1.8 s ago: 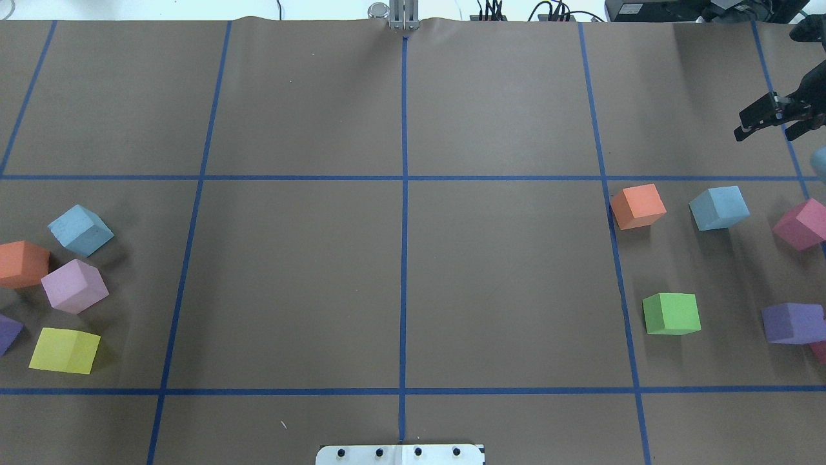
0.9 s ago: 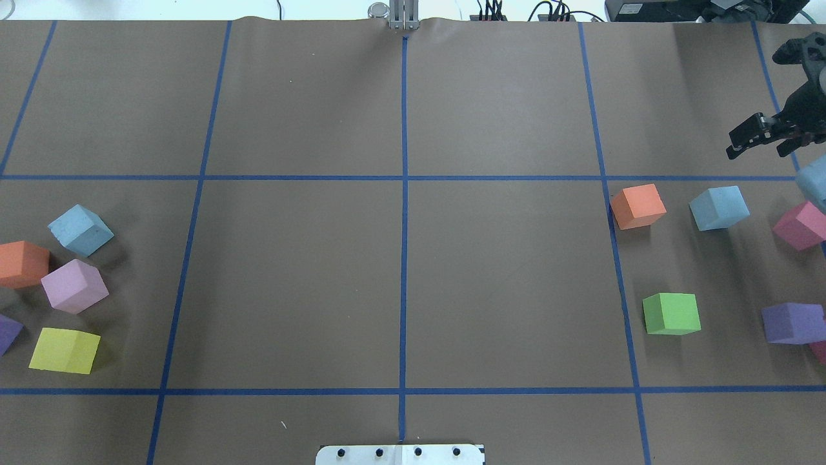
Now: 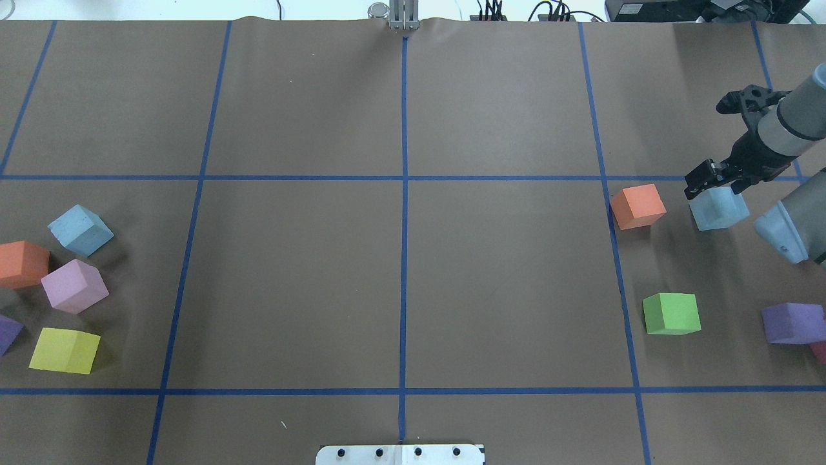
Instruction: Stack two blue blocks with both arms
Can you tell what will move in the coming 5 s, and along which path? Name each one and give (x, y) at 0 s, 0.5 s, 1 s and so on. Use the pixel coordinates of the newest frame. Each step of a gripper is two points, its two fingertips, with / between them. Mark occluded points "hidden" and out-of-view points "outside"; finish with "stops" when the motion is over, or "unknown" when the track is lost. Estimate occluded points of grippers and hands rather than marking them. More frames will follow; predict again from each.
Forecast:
light blue block: (719, 208) (719, 208) (719, 208) (719, 208) (719, 208) (719, 208) (716, 209) (704, 200) (679, 173) (597, 188) (517, 215)
robot's left gripper: outside outside outside outside outside outside outside outside outside outside outside/(45, 179)
robot's right gripper: (689, 197)/(732, 191) (691, 191)/(734, 185) (713, 201)/(756, 190) (713, 200)/(757, 189) (706, 203)/(750, 193) (697, 205)/(739, 197) (695, 205)/(725, 200) (688, 201)/(714, 196) (658, 166)/(688, 164) (579, 163)/(612, 167) (497, 203)/(531, 208)

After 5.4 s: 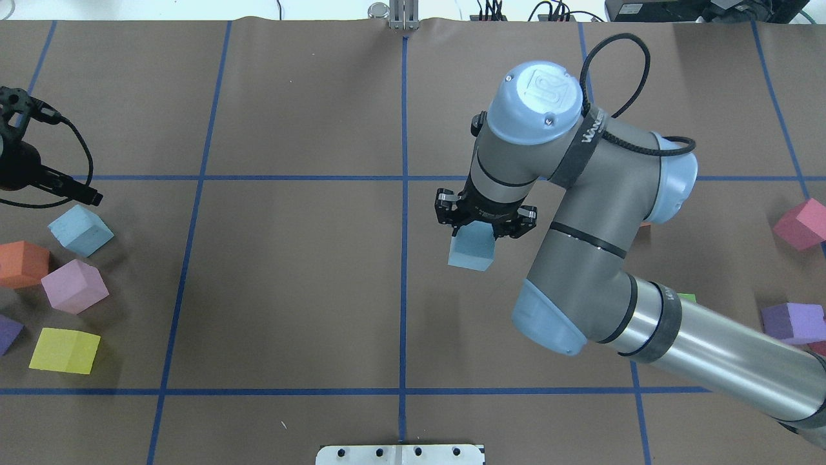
light blue block: (472, 245) (446, 251) (420, 257) (410, 252) (410, 244) stops
light blue block: (81, 230) (81, 230) (81, 230) (81, 230) (81, 230) (81, 230) (81, 229) (80, 229) (116, 214) (184, 187) (296, 207)
robot's left gripper: (53, 181)/(96, 198) (53, 192)/(90, 218) (39, 201)/(75, 228) (34, 204)/(70, 232) (37, 207)/(73, 233) (47, 211)/(82, 237) (60, 214)/(94, 240) (71, 218)/(96, 238) (107, 213)/(127, 225) (179, 180)/(205, 186) (286, 204)/(316, 203)
robot's right gripper: (460, 231)/(493, 237) (433, 260)/(464, 268) (399, 260)/(429, 266) (402, 237)/(432, 239) (389, 228)/(433, 232) (386, 214)/(435, 219) (389, 207)/(438, 213) (391, 198)/(441, 205) (473, 137)/(524, 146) (636, 80)/(691, 80) (753, 80)/(808, 73)

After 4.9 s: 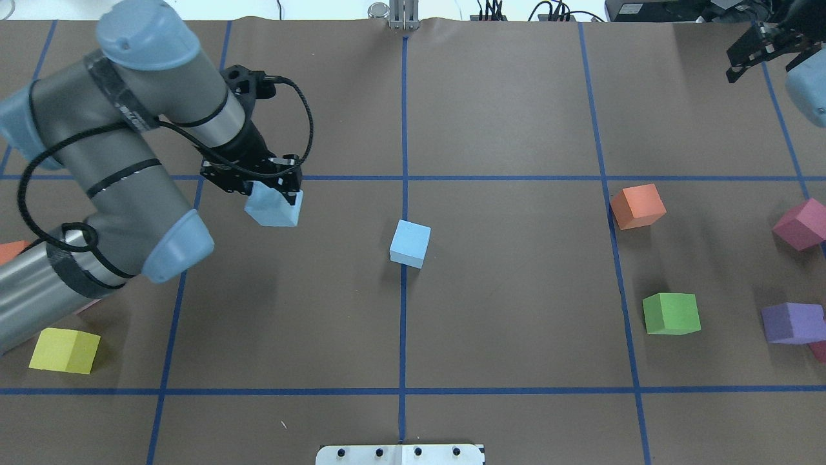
light blue block: (274, 203) (362, 220) (402, 222) (407, 222) (409, 231) stops
robot's left gripper: (261, 198)/(290, 199) (349, 216)/(379, 213) (390, 219)/(420, 216) (390, 219)/(419, 216) (394, 228)/(423, 225) (393, 230)/(424, 227) (383, 227)/(434, 222) (296, 151)/(352, 149) (74, 89)/(131, 98) outside outside
robot's right gripper: (729, 78)/(785, 72) (791, 93)/outside (804, 112)/outside (806, 115)/outside (805, 113)/outside (804, 111)/outside (804, 111)/outside (805, 113)/outside (808, 118)/outside outside outside

